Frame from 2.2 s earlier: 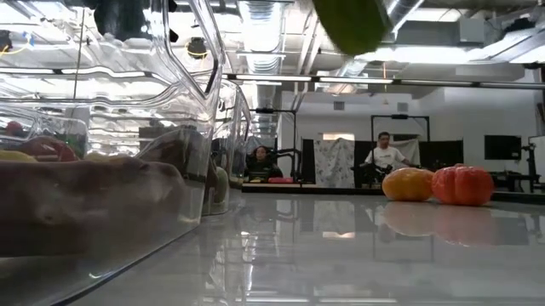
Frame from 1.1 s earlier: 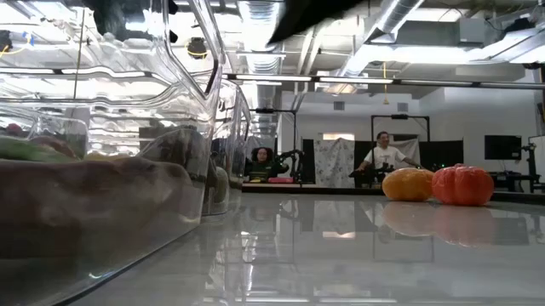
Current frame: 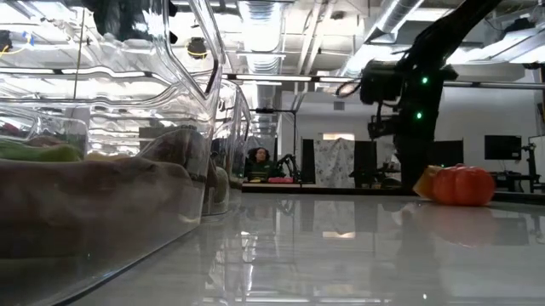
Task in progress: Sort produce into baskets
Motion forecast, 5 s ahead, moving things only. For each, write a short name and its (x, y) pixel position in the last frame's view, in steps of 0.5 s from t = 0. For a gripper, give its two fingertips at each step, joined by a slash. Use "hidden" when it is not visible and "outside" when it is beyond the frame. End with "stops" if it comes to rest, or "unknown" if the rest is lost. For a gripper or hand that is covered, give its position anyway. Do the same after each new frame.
small red pumpkin: (462, 185) (473, 186) (473, 186) (473, 186) (475, 184) (448, 154) (376, 87) hidden hidden (61, 116) (65, 117)
orange tangerine: (437, 183) (457, 185) stops
robot's left gripper: (177, 44)/(178, 22) (177, 44)/(178, 22) (176, 45)/(178, 22) (177, 44)/(178, 21) (176, 45)/(177, 22) (176, 45)/(176, 22) (176, 45)/(176, 22) (175, 32)/(170, 2) (180, 2)/outside (178, 3)/outside (175, 11)/outside
robot's right gripper: (403, 194)/(405, 187) (407, 191)/(407, 184) (450, 158)/(446, 154) (470, 164)/(462, 163) (471, 168)/(460, 167) (477, 195)/(460, 185) (427, 158)/(418, 156) outside outside outside (420, 143)/(397, 133)

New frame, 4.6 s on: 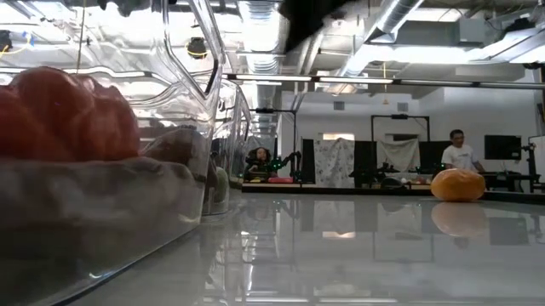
orange tangerine: (457, 185) (457, 185) (457, 185) (449, 179) (429, 165) hidden hidden hidden (59, 71) (72, 75) (72, 75)
robot's left gripper: (178, 5)/outside (175, 11)/outside (175, 11)/outside (174, 13)/outside (175, 13)/outside (175, 13)/outside (176, 11)/outside (175, 14)/outside (174, 16)/outside stops
robot's right gripper: (309, 19)/(272, 56) (434, 157)/(413, 146) (460, 178)/(442, 164) (473, 193)/(457, 181) (457, 187)/(445, 179) outside/(315, 32) outside outside (432, 96)/(391, 113) outside outside

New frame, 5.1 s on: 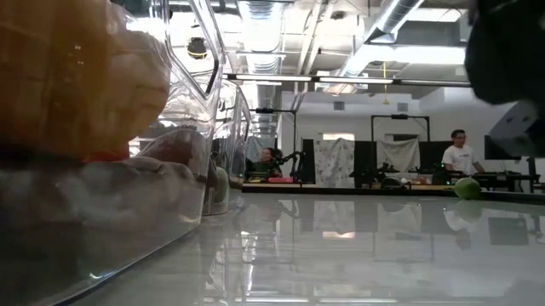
red bell pepper: hidden (531, 159) hidden hidden (162, 75) stops
robot's left gripper: (173, 20)/outside (173, 19)/outside (174, 16)/outside (175, 13)/outside (173, 19)/outside (173, 19)/outside (173, 19)/outside (173, 19)/outside (173, 19)/outside outside outside
robot's right gripper: outside outside outside outside (406, 95)/(374, 100) outside outside outside outside/(364, 22) outside outside

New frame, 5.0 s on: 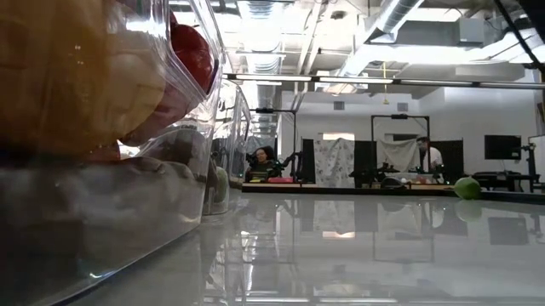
green lime: (467, 188) (467, 188) (467, 188) (467, 188) (467, 188) (431, 168) (396, 148) (360, 128) (251, 80) (216, 130) (216, 151)
robot's right gripper: outside outside/(142, 23) (288, 89)/(284, 86) (396, 159)/(401, 146) (452, 189)/(458, 174) (468, 194)/(473, 179) (471, 187)/(472, 176) (366, 134)/(367, 138) (219, 33)/(220, 54) (211, 66)/(214, 86) (280, 53)/(279, 70)

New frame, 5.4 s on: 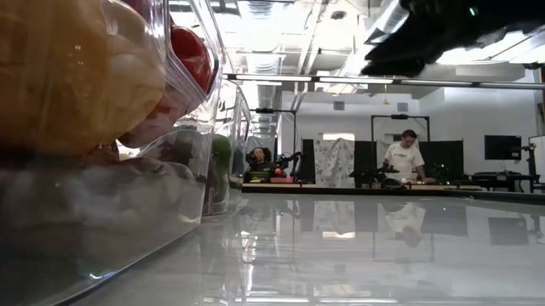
robot's left gripper: (137, 27)/(136, 5) (115, 34)/(112, 9) (120, 43)/(116, 19) (141, 52)/(128, 26) (148, 74)/(124, 47) (128, 69)/(83, 36) (92, 41)/outside (105, 66)/(42, 25) (114, 104)/(74, 83) (120, 108)/(88, 89) (127, 113)/(108, 97)
robot's right gripper: (357, 56)/(356, 72) (403, 79)/(401, 96) (427, 57)/(421, 75) (422, 76)/(416, 91) (420, 80)/(414, 96) stops

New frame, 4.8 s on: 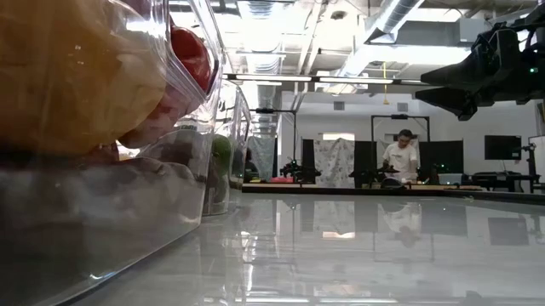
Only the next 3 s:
robot's left gripper: (124, 111)/(100, 93) (129, 115)/(114, 100) (139, 101)/(127, 81) (146, 84)/(134, 57) stops

